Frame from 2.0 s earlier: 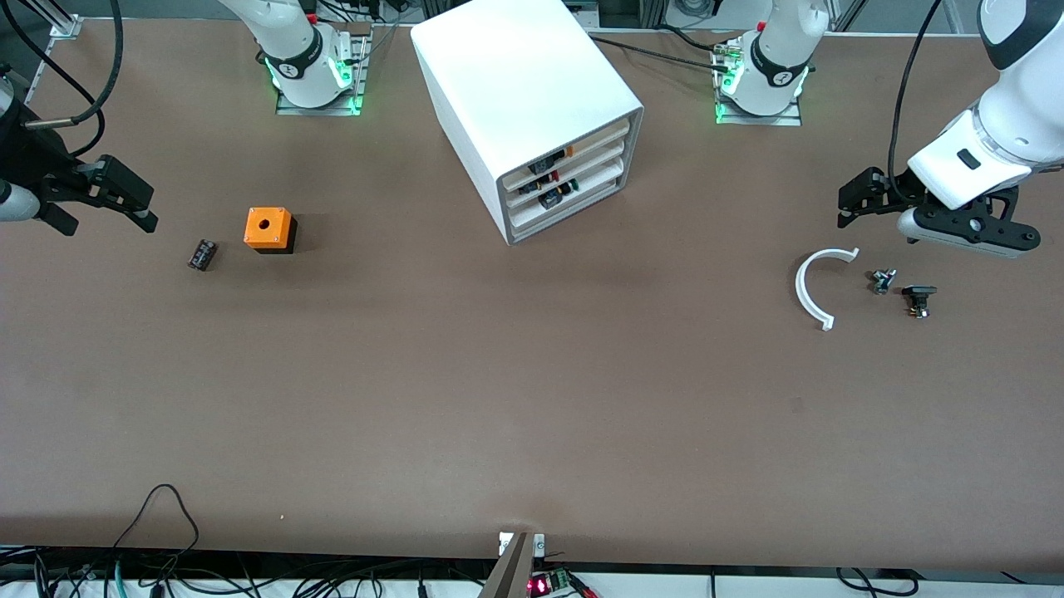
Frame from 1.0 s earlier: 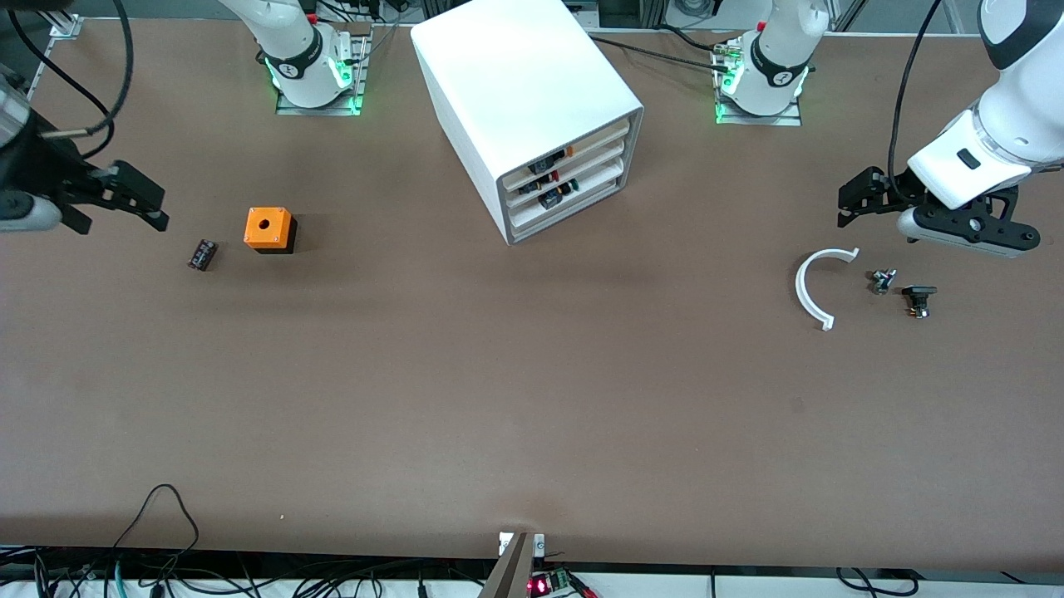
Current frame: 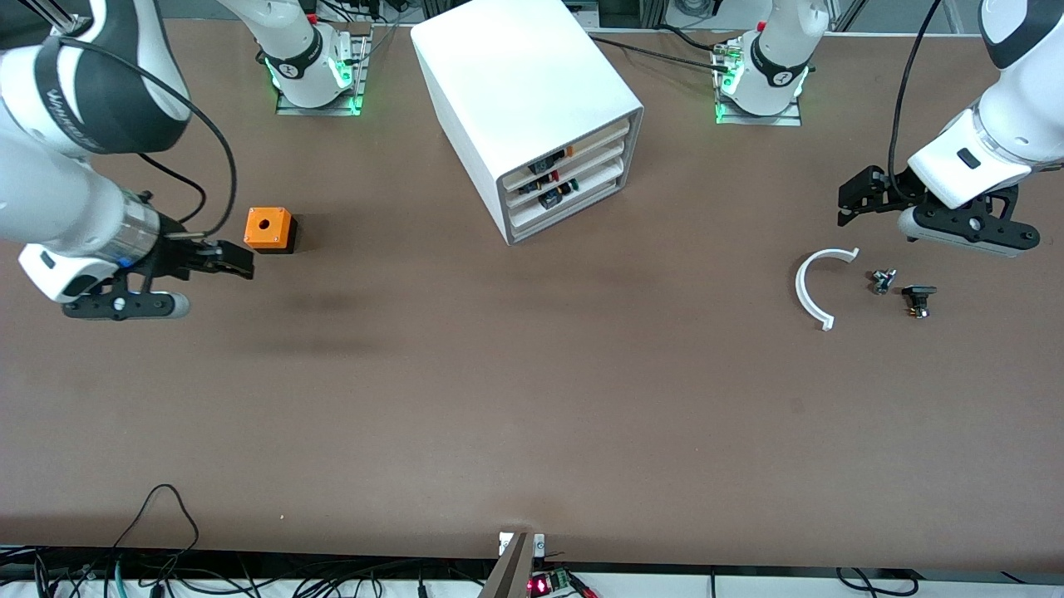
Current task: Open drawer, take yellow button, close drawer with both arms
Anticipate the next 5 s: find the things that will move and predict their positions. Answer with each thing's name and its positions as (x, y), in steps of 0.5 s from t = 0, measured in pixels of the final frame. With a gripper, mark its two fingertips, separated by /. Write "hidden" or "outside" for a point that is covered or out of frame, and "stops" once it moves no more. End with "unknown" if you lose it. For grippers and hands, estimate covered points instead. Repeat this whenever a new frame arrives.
white top drawer: (540, 115) (540, 115) (540, 115) (540, 115) (540, 115) (540, 115) (540, 115) (540, 115) (540, 115) (550, 128) (571, 156)
yellow-capped push button: (550, 161) (550, 161) (550, 161) (550, 161) (550, 161) (550, 161) (550, 161) (550, 161) (550, 161) (561, 174) (584, 202)
robot's left gripper: (840, 220)/(904, 235) (825, 192)/(885, 209) (766, 162)/(814, 186) (704, 162)/(733, 190) (664, 157)/(681, 188) (621, 143)/(632, 175) (606, 146)/(614, 167) (595, 137)/(603, 158) (589, 136)/(594, 148) (590, 137)/(592, 142) (621, 172)/(622, 177)
robot's right gripper: (190, 274)/(249, 274) (236, 276)/(292, 283) (283, 270)/(335, 288) (325, 266)/(373, 291) (360, 267)/(404, 295) (365, 267)/(409, 295) (371, 266)/(415, 295) (380, 263)/(423, 294) (396, 262)/(438, 297) (415, 257)/(455, 295) (448, 244)/(485, 284)

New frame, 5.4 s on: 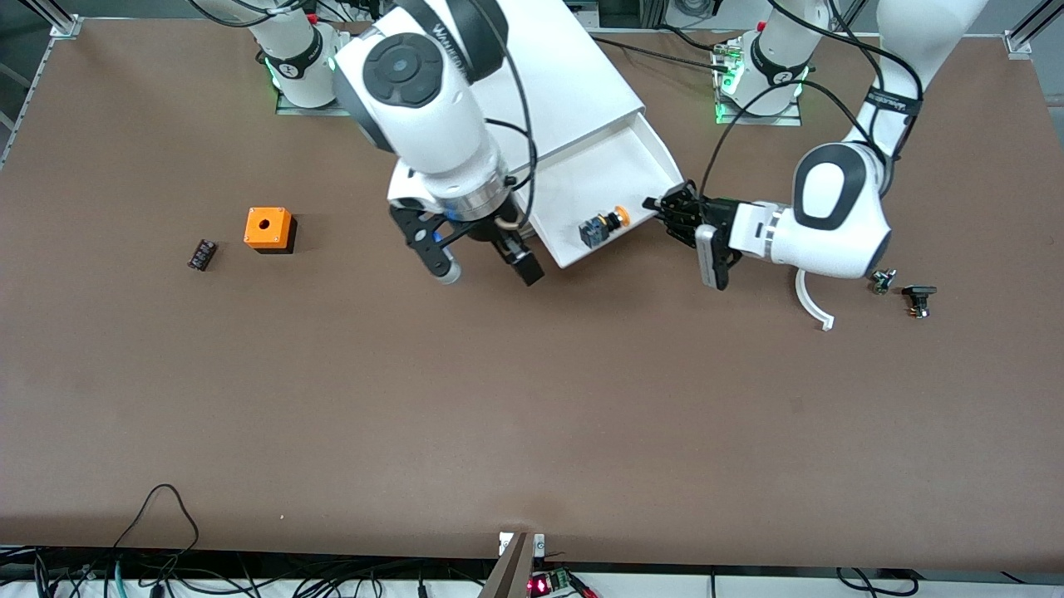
yellow-capped push button: (604, 226) (609, 231) (609, 231) (609, 231) (610, 232) (604, 230) (547, 256) (456, 283) (366, 308) (289, 331) (274, 339)
robot's left gripper: (644, 204)/(645, 209) (653, 198)/(657, 217) (684, 173)/(697, 210) (705, 153)/(735, 181) (698, 149)/(753, 167) (727, 190)/(791, 203) (723, 210)/(787, 221) (672, 253)/(732, 245) (621, 276)/(675, 269) (596, 257)/(645, 245) (603, 258)/(651, 247)
robot's right gripper: (498, 237)/(531, 279) (551, 222)/(579, 264) (570, 225)/(599, 263) (579, 226)/(608, 260) (589, 239)/(600, 251) (584, 236)/(595, 249) (527, 265)/(541, 277) (439, 307)/(456, 315) (339, 329)/(358, 333) (273, 352)/(292, 353) (256, 355)/(274, 354)

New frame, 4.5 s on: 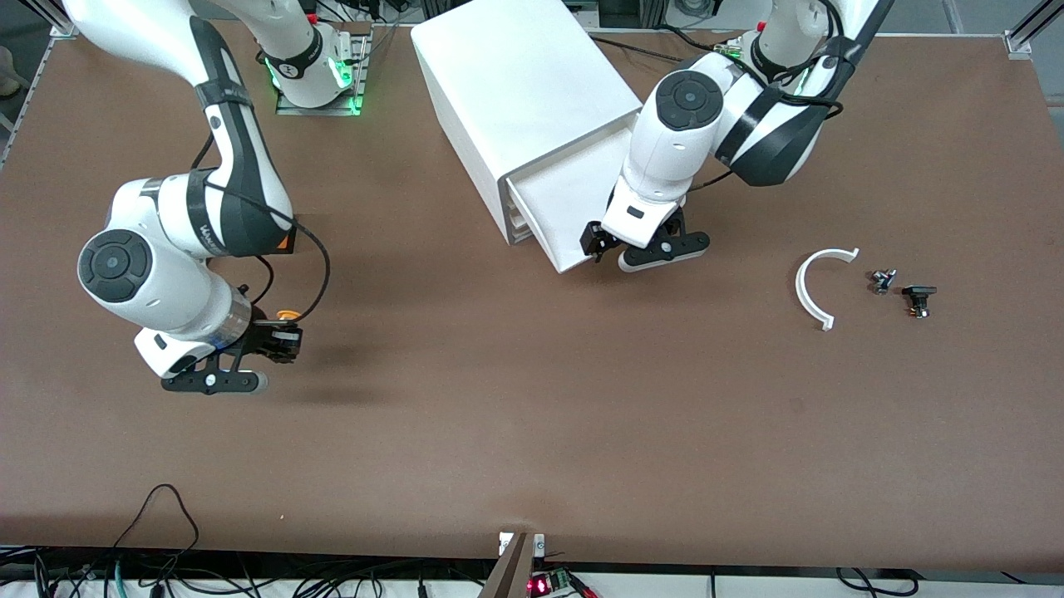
white top drawer: (592, 186) (592, 186) (592, 186) (587, 181) (570, 156) (554, 134) (544, 119) stops
robot's left gripper: (596, 256)/(645, 245) (603, 258)/(651, 247) (602, 260)/(648, 245) (596, 253)/(641, 236) (585, 227)/(628, 208) (569, 207)/(612, 188) (555, 188)/(598, 170) (551, 183)/(594, 164) (551, 177)/(593, 158) (552, 171)/(596, 152) (594, 177)/(648, 168)
robot's right gripper: (271, 353)/(290, 353) (256, 354)/(273, 354) (259, 348)/(274, 347) (256, 347)/(271, 347) (231, 353)/(274, 351) (187, 342)/(240, 335) (143, 301)/(203, 295) (102, 246)/(167, 243) (94, 202)/(163, 206) (88, 202)/(157, 206) (82, 204)/(152, 208)

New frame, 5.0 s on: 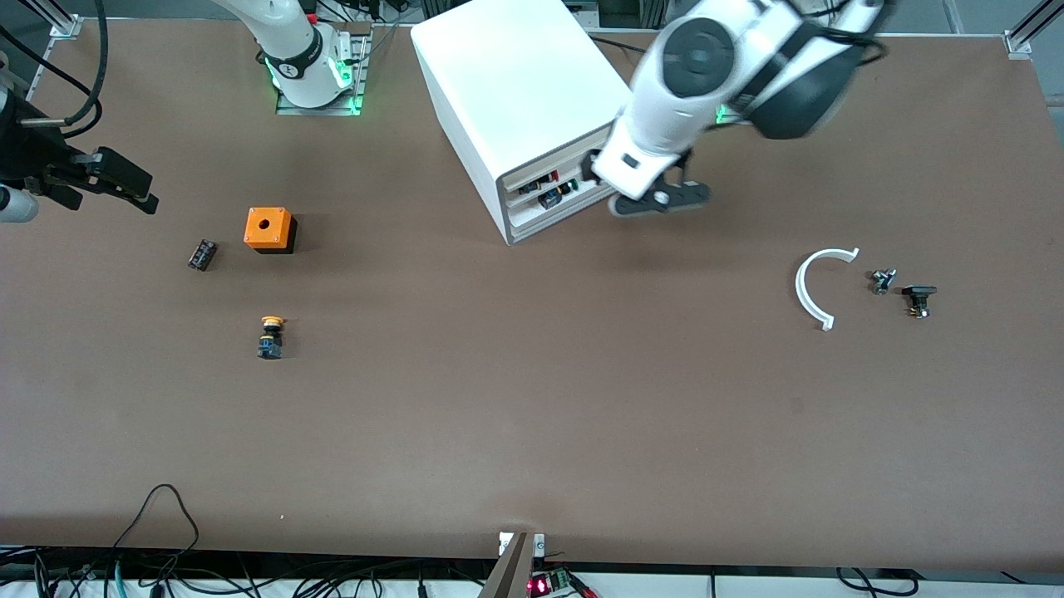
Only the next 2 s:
robot's left gripper: (601, 179)/(656, 172) (670, 206)/(731, 213) (741, 232)/(804, 243) (819, 249)/(883, 262) (825, 218)/(890, 231)

